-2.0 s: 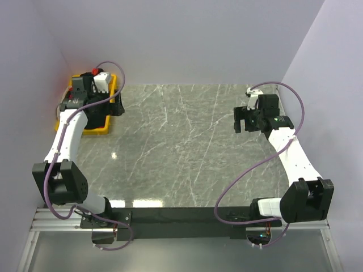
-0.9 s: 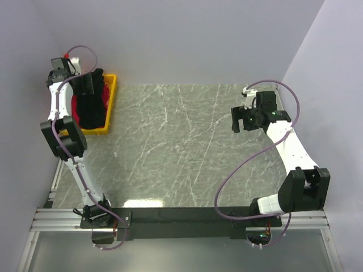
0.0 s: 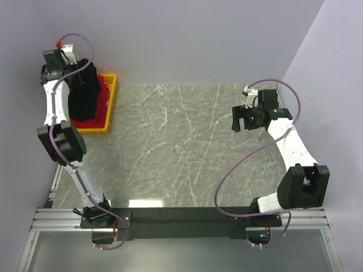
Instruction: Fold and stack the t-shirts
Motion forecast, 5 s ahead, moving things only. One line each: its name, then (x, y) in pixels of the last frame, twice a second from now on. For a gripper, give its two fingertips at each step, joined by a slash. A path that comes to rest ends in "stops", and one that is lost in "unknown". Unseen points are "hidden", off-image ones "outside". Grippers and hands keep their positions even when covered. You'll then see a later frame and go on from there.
black t-shirt: (84, 92) (89, 73) (184, 101) (215, 129) (216, 129) (202, 129) (200, 137) (200, 139) (198, 139) (193, 139) (191, 139)
robot's left gripper: (80, 81)/(81, 81) (90, 58)/(92, 58) (171, 109)/(180, 123) (170, 125)/(179, 135) (185, 142)/(186, 142) (144, 133)/(144, 133) (129, 155)/(139, 158) (151, 119)/(161, 124) (153, 140)/(153, 140) (132, 139)/(132, 139) (124, 136)/(134, 138)
robot's right gripper: (233, 128)/(250, 125) (237, 125)/(254, 123) (254, 116)/(270, 118) (255, 128)/(269, 128) (251, 134)/(255, 135) (260, 144)/(260, 144) (263, 150)/(264, 150) (253, 132)/(260, 131) (242, 144)/(246, 143) (247, 145)/(252, 144) (249, 149)/(257, 144)

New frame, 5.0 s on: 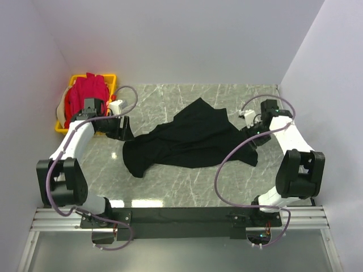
robot's left gripper: (125, 136)/(135, 139) (128, 151)/(135, 157) (133, 162)/(137, 175) (129, 144)/(129, 144) (133, 177)/(133, 177) (131, 162)/(135, 174) (142, 154)/(148, 160) (144, 161)/(150, 167) (146, 159)/(147, 161) (141, 149)/(147, 155) (142, 160)/(148, 164)
robot's right gripper: (249, 150)/(256, 145) (246, 159)/(247, 158) (249, 151)/(249, 151) (253, 144)/(253, 144) (256, 146)/(256, 146) (255, 152)/(255, 152) (254, 153)/(254, 153) (254, 153)/(254, 153) (254, 153)/(254, 153) (255, 149)/(255, 149) (255, 149)/(255, 149)

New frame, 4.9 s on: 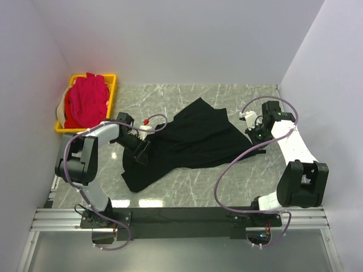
black t-shirt: (187, 144) (187, 144) (188, 143) (191, 124) (196, 90) (200, 112) (203, 137) (199, 137) (200, 139) (199, 139) (192, 138)
robot's left gripper: (142, 160)/(148, 164) (146, 162)/(148, 164) (147, 164)/(147, 164) (130, 99)/(130, 99) (96, 59)/(96, 59) (48, 62)/(48, 62) (108, 59)/(108, 59) (127, 71)/(143, 76) (135, 86)/(142, 88) (147, 120)/(152, 120) (126, 106)/(133, 107)
robot's right gripper: (255, 149)/(255, 149) (255, 150)/(255, 150) (255, 150)/(255, 150) (263, 112)/(263, 112) (297, 68)/(297, 68) outside (280, 68)/(280, 68) (250, 82)/(257, 78) (255, 105)/(256, 105) (248, 137)/(248, 137) (243, 144)/(244, 144)

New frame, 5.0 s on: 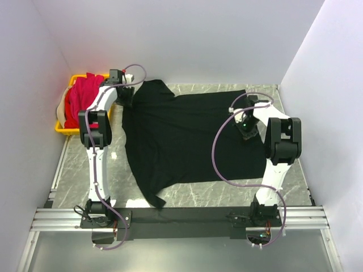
black t-shirt: (191, 138) (191, 139) (191, 139) (191, 141) (191, 142) (191, 143) (190, 125) (190, 125) (190, 125) (190, 125) (190, 130)
robot's left gripper: (125, 106)/(133, 107) (127, 112)/(136, 116) (129, 161)/(134, 170) (124, 170)/(125, 174) (128, 161)/(130, 173) (130, 165)/(131, 166) (129, 130)/(133, 137) (163, 146)/(162, 162) (168, 164)/(165, 178) (165, 164)/(165, 164) (135, 178)/(131, 188)
robot's right gripper: (242, 145)/(243, 144) (246, 142)/(247, 141) (244, 153)/(245, 153) (247, 164)/(248, 163) (245, 156)/(246, 155) (247, 157)/(247, 157) (244, 126)/(246, 125) (239, 133)/(243, 132) (236, 147)/(239, 146) (239, 146)/(242, 145) (243, 145)/(246, 144)

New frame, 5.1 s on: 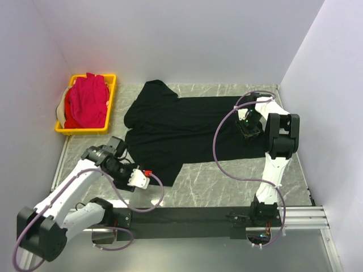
black t-shirt: (190, 131) (190, 133) (190, 136) (190, 140) (190, 141) (190, 144) (190, 145) (190, 148) (189, 152) stops
robot's left gripper: (136, 176)/(131, 188) (163, 174)/(162, 178) (170, 180)/(170, 183) (171, 167)/(170, 173) (143, 158)/(145, 162) (135, 171)/(136, 175) (140, 144)/(143, 147) (136, 162)/(138, 165) (149, 105)/(154, 109) (158, 105)/(163, 104) (163, 110)/(167, 108)
robot's right gripper: (243, 145)/(246, 144) (244, 144)/(246, 143) (245, 143)/(247, 142) (247, 142)/(249, 141) (248, 155)/(249, 155) (247, 172)/(247, 172) (242, 138)/(243, 138) (246, 159)/(246, 158) (241, 129)/(243, 128) (237, 128)/(239, 128) (238, 129)/(239, 129)

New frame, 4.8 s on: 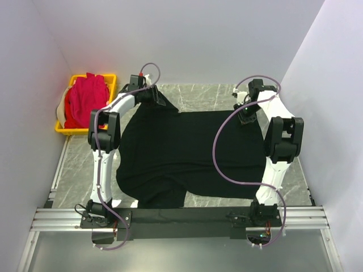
black t-shirt: (189, 152) (189, 152) (189, 152) (189, 152) (189, 152) (189, 152) (189, 152) (189, 152) (189, 150) (190, 146) (191, 145)
robot's left gripper: (161, 107)/(166, 105) (166, 108)/(168, 107) (176, 97)/(176, 97) (162, 88)/(170, 88) (140, 94)/(150, 95) (137, 104)/(146, 104) (136, 110)/(144, 111) (144, 107)/(147, 108) (142, 101)/(142, 101) (141, 93)/(141, 93) (139, 87)/(139, 87)
robot's right gripper: (237, 129)/(239, 128) (238, 129)/(240, 129) (238, 129)/(240, 129) (245, 109)/(252, 107) (251, 112)/(258, 110) (250, 110)/(256, 109) (251, 110)/(251, 110) (251, 110)/(251, 110) (251, 108)/(251, 108) (256, 99)/(256, 99) (261, 93)/(261, 93)

